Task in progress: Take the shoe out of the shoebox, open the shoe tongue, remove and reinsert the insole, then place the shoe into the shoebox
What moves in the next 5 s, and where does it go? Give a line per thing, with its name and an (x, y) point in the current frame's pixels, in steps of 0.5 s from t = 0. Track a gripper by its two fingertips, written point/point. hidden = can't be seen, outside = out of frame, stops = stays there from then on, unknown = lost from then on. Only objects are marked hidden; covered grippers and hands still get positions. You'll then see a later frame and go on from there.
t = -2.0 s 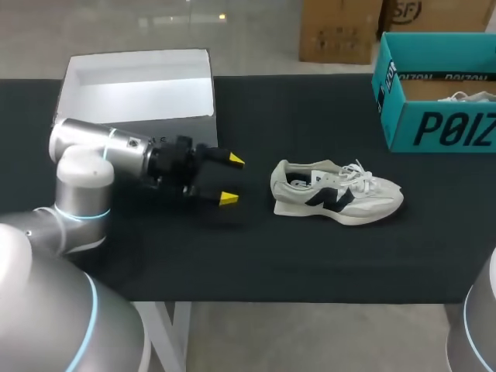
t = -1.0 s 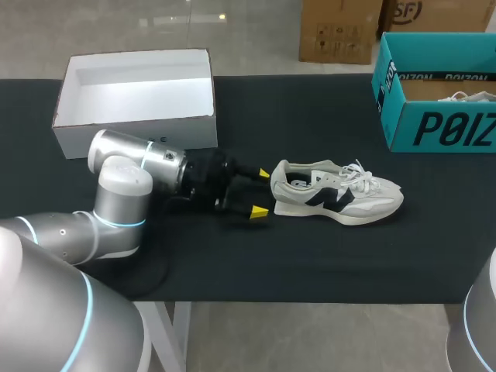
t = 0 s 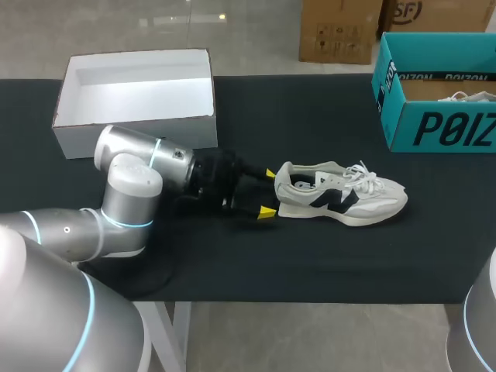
robot's left gripper: (278, 185)/(275, 213) (278, 184)/(276, 212) (283, 181)/(281, 209) (287, 184)/(285, 211) stops
robot's right gripper: outside outside outside outside outside outside (458, 81)/outside (401, 119)/(443, 123) (391, 130)/(434, 133) (364, 153)/(407, 153) (338, 169)/(381, 168)

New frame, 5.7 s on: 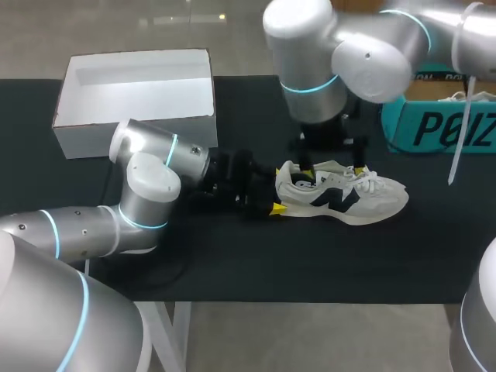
robot's right gripper: (315, 176)/(354, 174) (308, 181)/(346, 177) (307, 181)/(343, 175) (308, 184)/(344, 177) (326, 183)/(357, 179) (350, 177)/(354, 177) (367, 175)/(369, 175) (366, 172)/(383, 173) (353, 169)/(383, 172) (361, 172)/(375, 173) (378, 172)/(380, 172)

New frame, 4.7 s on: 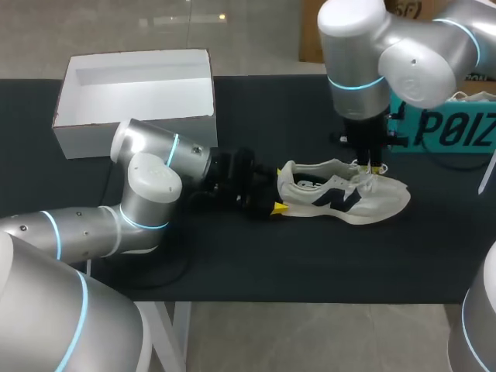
robot's right gripper: (370, 172)/(373, 172) (382, 174)/(383, 174) (368, 163)/(395, 165) (343, 179)/(385, 166) (347, 188)/(377, 161) (341, 190)/(352, 157) (325, 181)/(325, 176) (324, 175)/(324, 175) (330, 179)/(330, 179) (332, 168)/(332, 168) (334, 173)/(334, 173)

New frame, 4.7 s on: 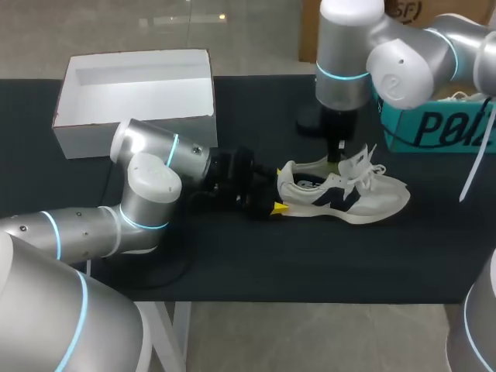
black insole: (344, 194) (344, 193) (344, 194) (344, 196) (344, 198) (344, 199) (345, 197) (347, 193) (352, 191) (353, 182) (351, 176)
robot's right gripper: (334, 167)/(334, 167) (333, 177)/(333, 177) (334, 187)/(335, 179) (334, 201)/(336, 190) (337, 198)/(337, 196) (334, 198)/(334, 197) (336, 188)/(337, 187) (341, 175)/(341, 175) (354, 174)/(354, 174) (357, 166)/(357, 165) (350, 169)/(350, 168)

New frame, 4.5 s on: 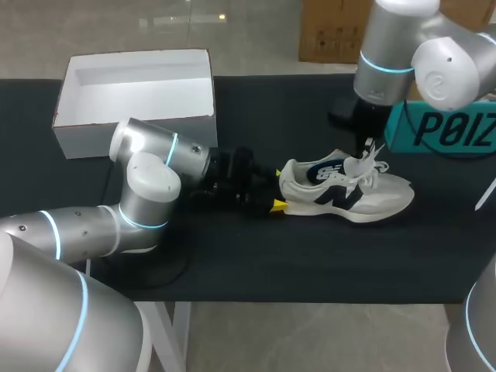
white sneaker: (346, 188) (346, 187) (345, 185) (345, 184) (346, 186) (342, 182) stops
black insole: (353, 182) (351, 176) (349, 170) (346, 164) (334, 168) (318, 166) (312, 166) (308, 165) (306, 159) (306, 152) (306, 146)
robot's right gripper: (357, 166)/(357, 165) (350, 169)/(350, 168) (333, 161)/(334, 161) (347, 147)/(347, 146) (336, 154)/(336, 154) (310, 151)/(310, 151) (300, 160)/(301, 160) (298, 155)/(298, 155) (303, 151)/(303, 151) (301, 141)/(301, 141) (306, 135)/(306, 135)

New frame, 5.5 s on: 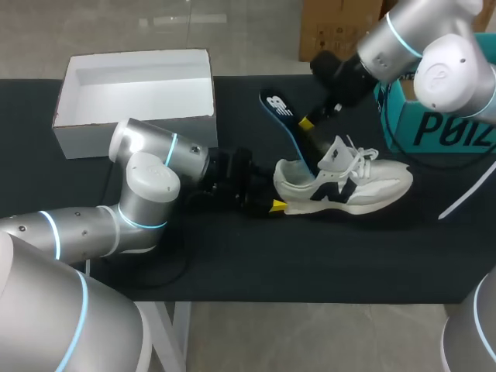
white sneaker: (343, 182) (346, 190) stops
black insole: (301, 139) (297, 118) (291, 93) (290, 86) (292, 84) (298, 81) (306, 80) (319, 79) (342, 81) (359, 83) (365, 85)
robot's right gripper: (303, 127)/(303, 127) (297, 112)/(297, 112) (295, 79)/(295, 79) (294, 74)/(294, 74) (294, 73)/(294, 73) (313, 70)/(313, 70) (319, 69)/(319, 68) (318, 66)/(318, 66) (343, 69)/(343, 69) (378, 70)/(378, 70) (377, 73)/(378, 73)

